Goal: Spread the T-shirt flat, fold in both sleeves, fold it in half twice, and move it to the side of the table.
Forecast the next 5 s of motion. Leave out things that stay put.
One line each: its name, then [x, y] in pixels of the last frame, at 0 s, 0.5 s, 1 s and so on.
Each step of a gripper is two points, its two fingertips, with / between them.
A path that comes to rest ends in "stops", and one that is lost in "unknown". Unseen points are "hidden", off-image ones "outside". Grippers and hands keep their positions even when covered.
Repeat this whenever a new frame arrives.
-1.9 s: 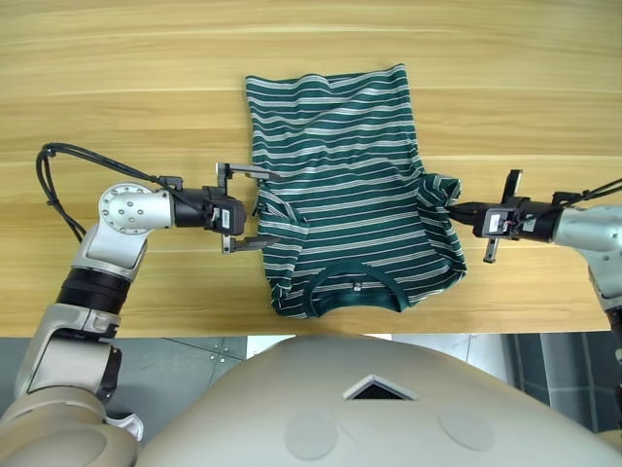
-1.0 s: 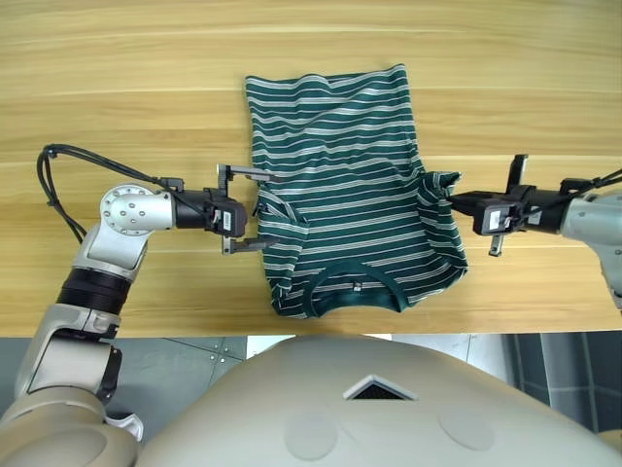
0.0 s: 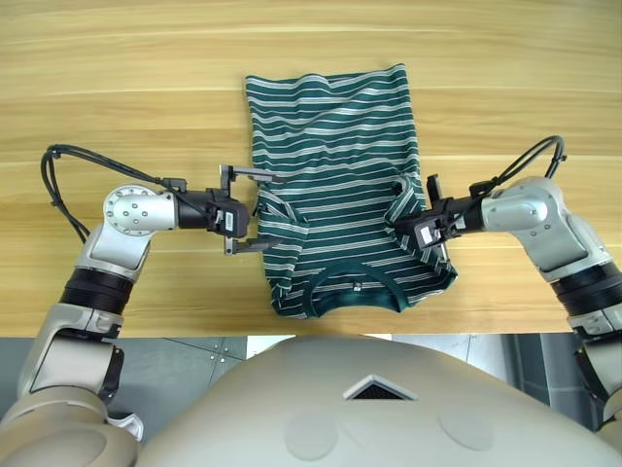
left gripper: [288, 179]/[284, 240] [288, 180]/[285, 241] [289, 181]/[287, 242] [290, 181]/[288, 243] [292, 180]/[290, 243] [293, 180]/[291, 242] [266, 211]/[259, 269] [263, 259]/[245, 314] [275, 278]/[255, 324] [277, 278]/[264, 312] [277, 280]/[268, 303]
right gripper: [391, 224]/[393, 229] [383, 212]/[384, 217] [376, 214]/[377, 219] [405, 169]/[401, 200] [423, 181]/[419, 235] [410, 225]/[412, 286] [443, 215]/[440, 275] [444, 225]/[443, 282] [424, 249]/[428, 294] [421, 263]/[423, 289] [418, 269]/[420, 284]

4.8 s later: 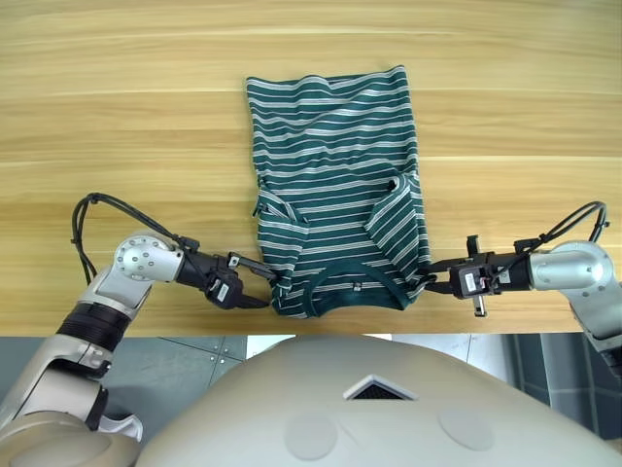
green striped T-shirt: [338, 193] [337, 191] [335, 189] [335, 176] [336, 155] [338, 135] [336, 125] [334, 123] [334, 123] [336, 128] [339, 153]
left gripper: [279, 278]/[269, 305] [274, 282]/[267, 300] [268, 286]/[265, 295] [263, 237]/[261, 244] [257, 155]/[257, 162] [267, 99]/[267, 105] [274, 74]/[275, 80] [276, 79]/[277, 85] outside [149, 0]/[224, 0] [147, 0]/[226, 0]
right gripper: [419, 270]/[421, 286] [418, 268]/[419, 280] [416, 265]/[418, 274] [415, 230]/[416, 237] [414, 173]/[413, 181] [418, 102]/[416, 108] [410, 85]/[408, 91] [405, 92]/[403, 97] [442, 41]/[413, 51] [427, 66]/[400, 108] [365, 160]/[360, 238]

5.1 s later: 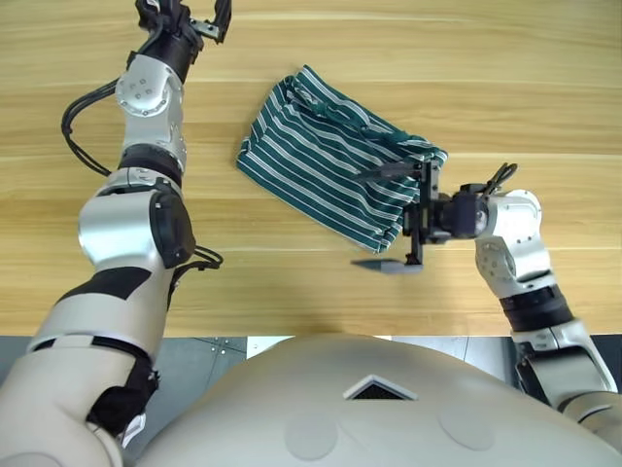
green striped T-shirt: [339, 161] [337, 161] [331, 204] [328, 219] [326, 233] [326, 232] [326, 231] [325, 221] [325, 212] stops
left gripper: [147, 0]/[226, 0] [238, 7]/[285, 56] [283, 68]/[307, 127] [280, 74]/[304, 130] [278, 80]/[300, 133] [274, 122]/[284, 174] [270, 163]/[267, 215] [265, 130]/[271, 184] [260, 96]/[274, 153] [231, 195]/[228, 241] [256, 228]/[245, 269]
right gripper: [354, 177]/[351, 262] [391, 77]/[354, 145] [370, 171]/[367, 228] [364, 133]/[360, 199] [359, 94]/[353, 171] [367, 122]/[359, 194] [376, 150]/[365, 217] [388, 143]/[375, 210] [401, 137]/[384, 204] [412, 211]/[415, 269] [385, 241]/[392, 298]

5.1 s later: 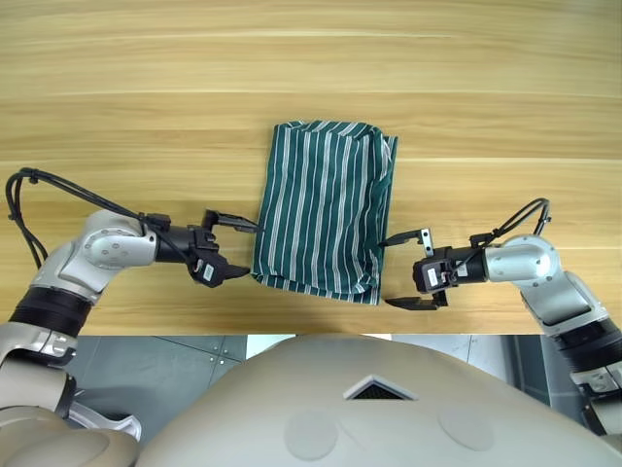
green striped T-shirt: [325, 210] [325, 210] [325, 210] [325, 210] [324, 211] [324, 212] [324, 213] [325, 214] [326, 215] [327, 217] [333, 224]
left gripper: [264, 230]/[252, 270] [269, 235]/[259, 275] [272, 238]/[261, 277] [267, 252]/[259, 276] [261, 261]/[257, 272] [259, 263]/[257, 270] [260, 263]/[258, 270] [261, 264]/[259, 271] [262, 266]/[260, 273] [260, 268]/[258, 276] [270, 267]/[268, 275]
right gripper: [378, 244]/[384, 301] [381, 248]/[390, 305] [374, 254]/[383, 312] [369, 260]/[374, 305] [370, 259]/[374, 296] [371, 259]/[377, 298] [367, 268]/[373, 311] [366, 276]/[371, 313] [366, 282]/[369, 299] [379, 281]/[381, 290] [396, 274]/[397, 285]

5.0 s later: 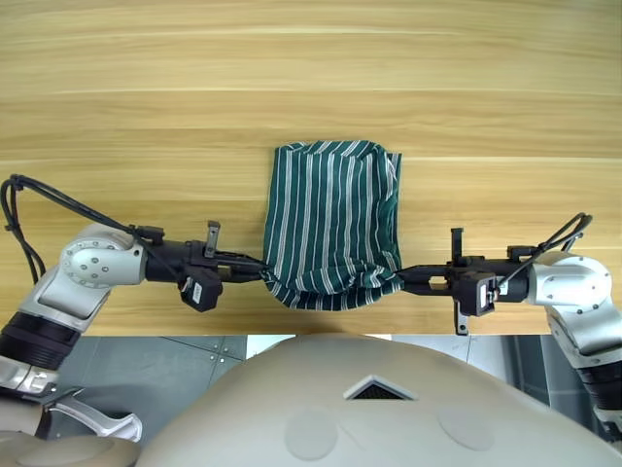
green striped T-shirt: [333, 224] [336, 192] [336, 164] [331, 155] [342, 140] [345, 136] [345, 136] [345, 136] [347, 136] [356, 140] [394, 166]
left gripper: [270, 267]/[268, 275] [271, 186]/[271, 196] [286, 119]/[288, 125] [295, 113]/[297, 119] [297, 65]/[305, 69] [304, 82]/[312, 102] [305, 108]/[309, 123] [303, 127]/[303, 133] [293, 131]/[293, 137] [285, 141]/[285, 146] [279, 158]/[279, 161]
right gripper: [396, 274]/[397, 285] [396, 196]/[393, 206] [402, 153]/[399, 160] [393, 148]/[390, 156] [460, 85]/[441, 80] [417, 17]/[367, 64] [371, 54]/[340, 94] [343, 105]/[337, 123] [355, 111]/[353, 118] [367, 118]/[365, 124] [403, 144]/[402, 149]

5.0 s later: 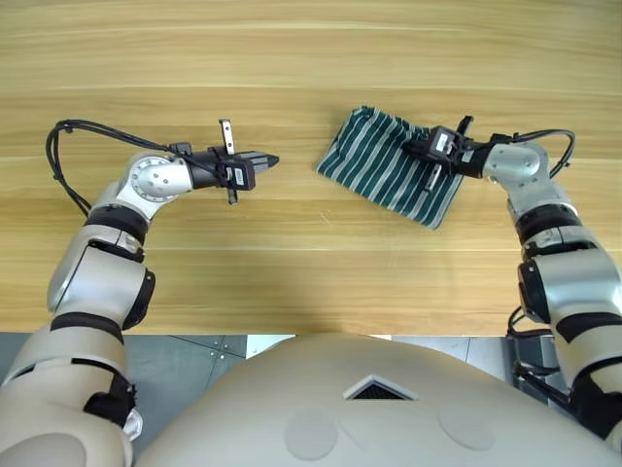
green striped T-shirt: [394, 166] [383, 245] [369, 240] [356, 235] [346, 218] [340, 206] [356, 193] [395, 159] [394, 159] [427, 159] [525, 191]
left gripper: [279, 158]/[279, 161] [319, 175]/[319, 180] [319, 184]/[318, 189] [319, 193]/[317, 199] [293, 146]/[292, 151] [268, 96]/[270, 101] [262, 75]/[264, 79] [263, 71]/[265, 76] [261, 69]/[263, 74] [266, 71]/[268, 76] [261, 75]/[263, 80]
right gripper: [403, 144]/[402, 149] [375, 217]/[376, 223] [365, 216]/[366, 221] [356, 214]/[357, 219] [376, 168]/[376, 173] [361, 144]/[360, 148] [342, 144]/[340, 149] [412, 109]/[409, 114] [356, 66]/[353, 70] [389, 145]/[387, 149] [481, 178]/[480, 183]

